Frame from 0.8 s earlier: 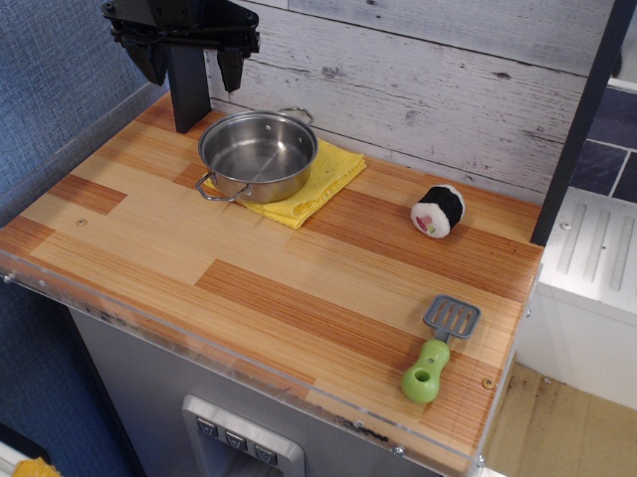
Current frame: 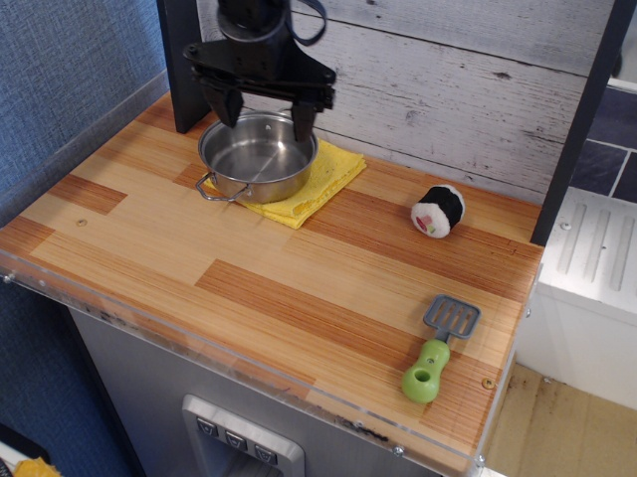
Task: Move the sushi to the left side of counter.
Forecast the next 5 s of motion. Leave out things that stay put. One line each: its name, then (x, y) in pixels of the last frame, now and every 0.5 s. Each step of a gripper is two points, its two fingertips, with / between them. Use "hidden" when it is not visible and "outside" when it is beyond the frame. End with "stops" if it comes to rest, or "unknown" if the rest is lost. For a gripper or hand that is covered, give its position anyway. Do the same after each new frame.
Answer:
black and white plush sushi roll: (438, 211) (438, 211) (438, 211) (435, 206) (422, 180) (396, 139) (254, 122) (137, 133) (73, 154) (79, 178) (83, 182)
black robot gripper: (230, 126)/(302, 140) (311, 163)/(381, 184) (378, 193)/(438, 218) (410, 205)/(456, 228) (397, 181)/(442, 201) (370, 143)/(416, 160) (225, 127)/(273, 140) (110, 141)/(156, 150) (48, 165)/(92, 170) (53, 190)/(100, 195) (52, 187)/(113, 192)

